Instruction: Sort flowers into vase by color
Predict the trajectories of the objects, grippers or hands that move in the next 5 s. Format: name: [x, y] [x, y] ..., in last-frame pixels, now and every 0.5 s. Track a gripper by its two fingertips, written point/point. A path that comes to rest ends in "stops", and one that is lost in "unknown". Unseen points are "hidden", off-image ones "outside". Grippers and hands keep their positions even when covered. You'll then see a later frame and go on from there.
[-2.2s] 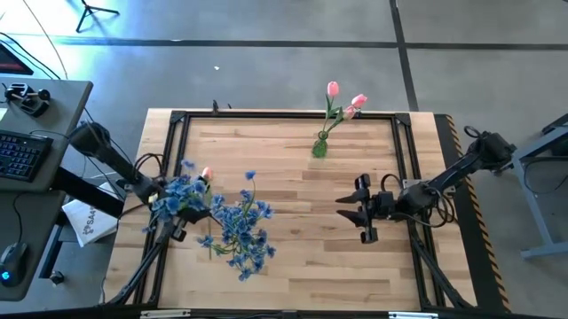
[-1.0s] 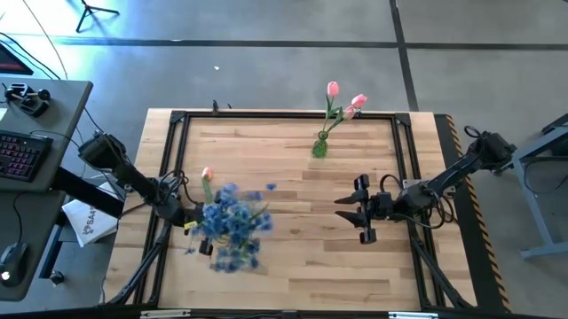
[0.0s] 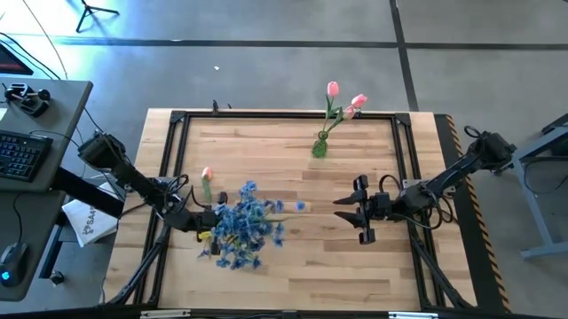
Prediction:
blue flower bunch: [234, 230] [222, 222] [212, 219] [210, 218] [212, 228] [211, 232] [209, 233] [209, 233] [208, 233] [208, 232] [201, 232]
blue flower bunch: [252, 225] [240, 221] [235, 222] [233, 222] [231, 221] [227, 221] stops
robot's left gripper: [249, 225]/[249, 226] [242, 221]/[241, 225] [235, 218]/[234, 226] [231, 220]/[229, 227] [231, 222]/[231, 223] [233, 220]/[232, 225] [228, 216]/[226, 226] [219, 214]/[218, 222] [209, 208]/[209, 220] [200, 199]/[206, 208] [202, 187]/[211, 193]

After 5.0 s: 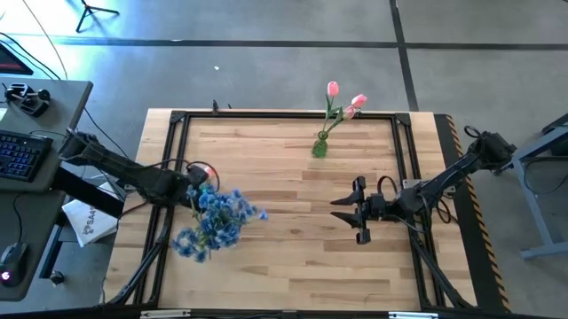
pink tulip: [209, 206] [209, 206] [208, 206] [213, 177] [221, 157] [236, 146] [258, 151] [275, 157] [282, 159] [310, 137] [332, 112]
robot's left gripper: [202, 187]/[211, 193] [199, 184]/[209, 189] [207, 189]/[211, 191] [217, 166]/[217, 166] [224, 134]/[224, 134] [245, 140]/[245, 141] [271, 149]/[271, 150] [286, 155]/[286, 155] [287, 158]/[287, 161] [264, 135]/[267, 143] [212, 120]/[219, 126]
robot's right gripper: [331, 213]/[331, 204] [331, 213]/[330, 204] [331, 213]/[330, 204] [331, 213]/[330, 204] [331, 213]/[331, 204] [327, 205]/[328, 196] [308, 186]/[311, 168] [278, 176]/[281, 161] [278, 164]/[279, 163] [314, 140]/[314, 140] [329, 115]/[329, 115]

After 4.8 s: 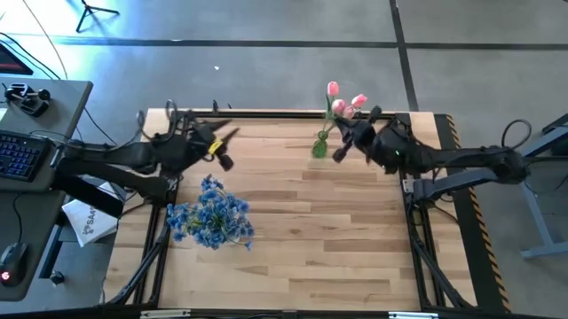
pink tulip: [335, 115] [327, 107] [332, 114] [333, 118] stops
robot's left gripper: [233, 120]/[239, 127] [206, 137]/[211, 143] [198, 158]/[203, 164] [193, 182]/[197, 188] [180, 204]/[183, 210] [177, 221]/[181, 228] [192, 233]/[195, 240] [207, 228]/[210, 241] [164, 236]/[170, 249] [173, 223]/[177, 237] [167, 228]/[170, 242]
robot's right gripper: [332, 118]/[332, 118] [325, 114]/[325, 114] [322, 121]/[326, 118] [326, 125]/[335, 115] [336, 130]/[344, 118] [334, 139]/[341, 127] [335, 141]/[341, 129] [335, 160]/[341, 147] stops

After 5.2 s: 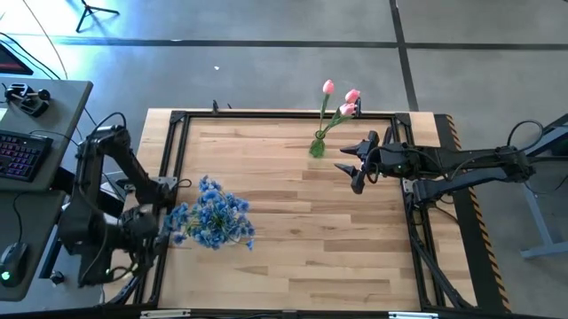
blue flower bunch: [195, 225] [196, 225] [196, 224] [196, 224] [199, 222] [207, 218] [215, 202] [221, 168] [228, 135] [230, 114] [228, 113]
blue flower bunch: [223, 217] [223, 217] [223, 216] [223, 216] [226, 215] [233, 213] [239, 200] [243, 169] [247, 138] [248, 118] [245, 116]
clear glass vase: [229, 236] [229, 236] [229, 236] [229, 236] [231, 235] [236, 232] [241, 218] [245, 189] [250, 160] [251, 143] [248, 144]
robot's left gripper: [160, 235]/[164, 249] [185, 252]/[187, 265] [206, 220]/[209, 234] [211, 220]/[214, 234] [221, 224]/[223, 238] [231, 222]/[233, 237] [238, 218]/[240, 231] [247, 206]/[249, 214] [259, 162]/[262, 169] [245, 134]/[249, 139] [240, 135]/[246, 142]
robot's right gripper: [335, 164]/[340, 151] [335, 165]/[340, 151] [334, 165]/[339, 152] [333, 166]/[338, 153] [333, 166]/[338, 153] [333, 167]/[338, 154] [333, 167]/[338, 154] [333, 167]/[338, 154] [333, 177]/[337, 164] [331, 195]/[336, 182] [330, 197]/[335, 186]

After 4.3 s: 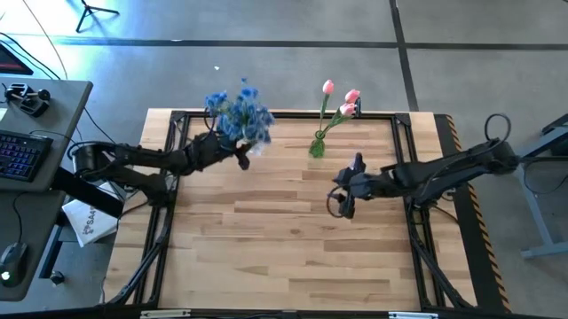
pink tulip: [335, 121] [335, 121] [335, 121] [335, 121] [335, 121] [335, 122] [343, 121] [358, 118] [364, 116] stops
green glass vase: [318, 146] [318, 146] [318, 146] [318, 146] [318, 146] [318, 147] [327, 145] [343, 141] [348, 139] stops
bunch of pink tulips: [335, 109] [335, 109] [335, 109] [335, 109] [335, 109] [335, 111] [347, 110] [367, 107] [373, 104] [369, 103] [367, 102]
robot's left gripper: [252, 135]/[256, 141] [241, 133]/[247, 138] [234, 137]/[243, 146] [224, 138]/[234, 148] [234, 160]/[241, 173] [243, 179]/[248, 193] [244, 186]/[251, 199] [245, 189]/[252, 202] stops
robot's right gripper: [328, 193]/[333, 180] [331, 197]/[336, 185] [329, 196]/[334, 185] [323, 176]/[332, 164] [317, 150]/[327, 138] [313, 142]/[319, 136] [330, 137]/[333, 134] [351, 134]/[354, 131] [346, 131]/[350, 129] [341, 131]/[349, 126] [346, 137]/[358, 129]

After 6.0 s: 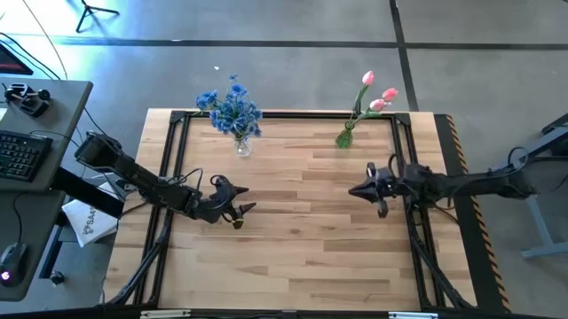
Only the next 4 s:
robot's left gripper: [248, 190]/[255, 203] [258, 181]/[261, 196] [238, 167]/[239, 181] [226, 166]/[227, 181] stops
robot's right gripper: [348, 192]/[348, 191] [355, 198]/[355, 198] [355, 199]/[355, 199] [354, 199]/[354, 199] [351, 188]/[351, 188] [358, 180]/[358, 180] [357, 179]/[357, 179] [357, 188]/[357, 188] [357, 188]/[357, 188]

